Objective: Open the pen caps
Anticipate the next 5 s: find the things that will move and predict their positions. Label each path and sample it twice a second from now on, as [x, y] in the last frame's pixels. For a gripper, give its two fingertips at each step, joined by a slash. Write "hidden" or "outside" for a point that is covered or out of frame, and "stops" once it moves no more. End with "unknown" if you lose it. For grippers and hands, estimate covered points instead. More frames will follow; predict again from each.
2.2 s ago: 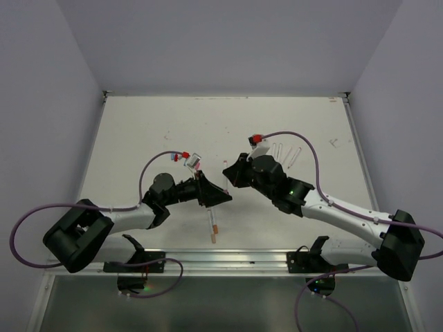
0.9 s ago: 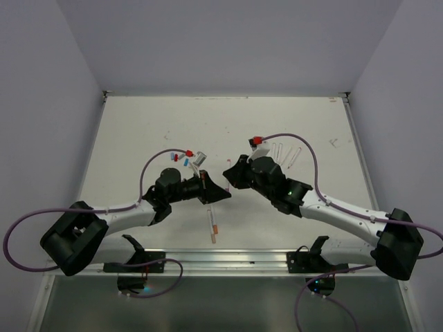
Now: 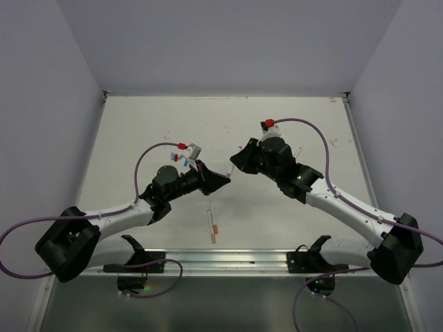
white pen body with pink tip: [235, 160] [260, 150] [290, 137] [304, 159] [304, 166] [301, 160] stops
pink pen cap: [228, 176] [225, 181] [221, 187] [212, 173] hidden hidden hidden [202, 169] [202, 169] [202, 169] hidden
robot's left gripper: [229, 180]/[229, 180] [228, 180]/[229, 180] [219, 199]/[219, 200] [214, 174]/[214, 174] [205, 170]/[206, 170] [202, 169]/[204, 169] [197, 167]/[204, 168] [186, 157]/[207, 159] [178, 162]/[200, 161] [179, 168]/[199, 169] [180, 180]/[200, 180]
robot's right gripper: [235, 157]/[236, 157] [241, 153]/[242, 153] [292, 124]/[293, 125] [307, 154]/[308, 155] [304, 166]/[305, 167] [302, 157]/[303, 157] [301, 157]/[303, 158] [301, 145]/[317, 153] [258, 169]/[282, 168] [229, 195]/[252, 189] [213, 208]/[225, 204]

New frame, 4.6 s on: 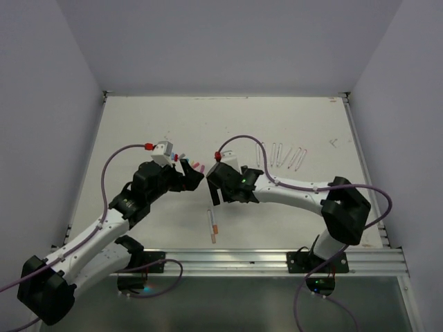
white pen body with orange tip: [213, 214] [213, 214] [213, 214] [214, 213] [216, 210] [231, 195] [238, 178] [233, 173] stops
orange pen cap: [215, 229] [215, 229] [216, 229] [217, 229] [220, 226] [233, 212] [237, 195] [232, 190] stops
robot's left gripper: [182, 174]/[202, 174] [179, 182]/[199, 182] [175, 185]/[195, 184] [173, 186]/[193, 184] [171, 175]/[193, 172] [183, 180]/[201, 181] [210, 187]/[220, 193] [224, 189]/[232, 195] [231, 190]/[236, 193] [234, 192]/[237, 194] [235, 194]/[235, 194]
robot's right gripper: [218, 198]/[240, 191] [212, 209]/[223, 205] [210, 213]/[217, 211] [213, 215]/[216, 213] [212, 212]/[214, 212] [226, 195]/[228, 195] [236, 177]/[238, 177] [232, 173]/[234, 173] stops

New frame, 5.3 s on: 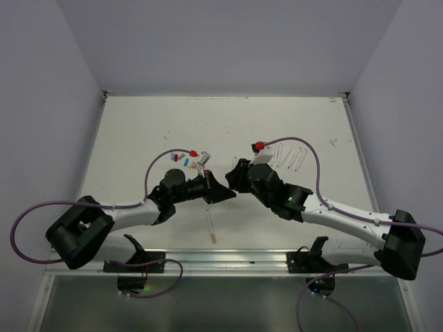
white pen body with orange tip: [233, 172] [233, 169] [237, 162] [254, 147] [280, 137] [259, 159] [242, 168] [240, 167] [239, 167] [226, 160] [246, 129]
orange pen cap: [230, 189] [229, 186] [230, 178] [244, 163] [269, 151] [252, 176] [238, 185] [234, 183] [234, 183] [221, 176] [236, 143]
robot's left gripper: [235, 193]/[235, 193] [235, 191]/[235, 191] [232, 182]/[233, 182] [230, 184]/[230, 185] [221, 200]/[227, 204] [227, 185]/[237, 195] [234, 181]/[243, 191] [238, 184]/[240, 186] [238, 186]/[239, 187] [225, 179]/[227, 180] [227, 195]/[227, 195]
robot's right gripper: [226, 175]/[233, 175] [229, 171]/[231, 171] [234, 162]/[235, 163] [241, 155]/[243, 155] [277, 136]/[278, 137] [251, 163]/[252, 163] [234, 173]/[236, 173] [231, 171]/[233, 171] [231, 172]/[233, 172] [221, 163]/[222, 163] [237, 132]/[239, 133]

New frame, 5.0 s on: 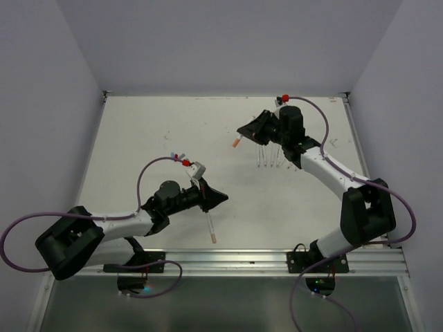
white pen body with orange tip: [246, 129] [246, 142] [238, 157] [234, 163] [231, 163] [219, 164] [233, 159] [287, 161] [311, 171] [310, 166] [308, 162]
orange pen cap: [236, 142] [238, 158] [232, 174] [229, 179] [225, 179] [213, 180] [215, 182] [226, 165] hidden hidden hidden
robot's left gripper: [227, 195]/[227, 195] [225, 182]/[237, 193] [225, 177]/[237, 187] [231, 181]/[235, 185] [230, 181]/[231, 182] [214, 179]/[215, 180] [219, 183]/[220, 184] [227, 167]/[228, 168] [221, 169]/[223, 169] [219, 169]/[220, 169] [213, 167]/[215, 167]
robot's right gripper: [237, 132]/[239, 133] [239, 145]/[240, 146] [229, 165]/[231, 165] [226, 168]/[228, 169] [224, 168]/[225, 168] [213, 167]/[215, 167] [230, 157]/[232, 158] [288, 162]/[290, 163] [309, 173]/[311, 174] [309, 164]/[311, 165] [305, 163]/[310, 165]

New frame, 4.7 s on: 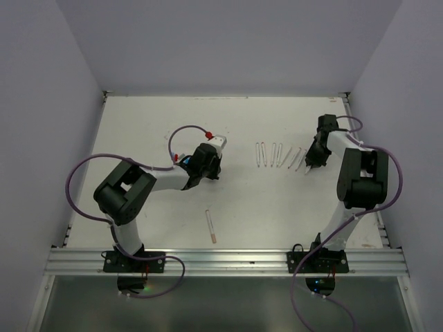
white pen body with peach tip: [210, 223] [210, 223] [210, 223] [210, 223] [210, 223] [210, 223] [211, 222] [224, 205] [235, 182] [230, 176] [226, 177]
peach pen cap: [213, 239] [213, 239] [213, 239] [213, 239] [213, 239] [213, 239] [215, 237] [226, 221] [234, 199] [229, 194] [227, 194]
robot's left gripper: [218, 169]/[219, 169] [211, 167]/[214, 168] [206, 165]/[213, 168] [203, 152]/[213, 155] [180, 157]/[194, 157] [167, 172]/[182, 168] [158, 177]/[174, 172] [160, 178]/[175, 173] [205, 186]/[214, 190] [220, 191]/[226, 196] [228, 194]/[232, 199]
robot's right gripper: [309, 165]/[310, 166] [303, 162]/[310, 165] [302, 162]/[309, 166] [293, 158]/[303, 162] [238, 198]/[250, 196] [209, 224]/[219, 219] [209, 222]/[212, 220] [224, 209]/[224, 209] [234, 179]/[234, 179] [229, 175]/[230, 175] [225, 175]/[225, 175]

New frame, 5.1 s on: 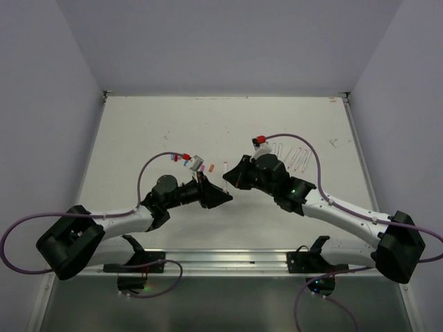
white pen body with peach tip: [226, 177] [226, 177] [228, 176] [229, 175] [229, 173] [249, 160] [286, 155] [308, 160] [315, 165] stops
peach pen cap: [226, 194] [225, 194] [225, 193] [225, 191] [224, 189] [229, 198] [230, 177] hidden hidden hidden hidden
robot's left gripper: [229, 193]/[232, 196] [230, 195]/[232, 196] [231, 195]/[232, 196] [231, 194]/[232, 195] [227, 188]/[229, 189] [233, 203]/[234, 205] [232, 179]/[234, 180] [230, 173]/[233, 174] [224, 166]/[226, 167] [220, 164]/[222, 165] [217, 164]/[221, 166]
robot's right gripper: [225, 176]/[225, 176] [224, 175]/[224, 175] [221, 176]/[226, 177] [221, 177]/[223, 177] [222, 172]/[224, 173] [238, 159]/[239, 159] [284, 152]/[286, 153] [313, 166]/[315, 168] [315, 166]/[317, 167] stops

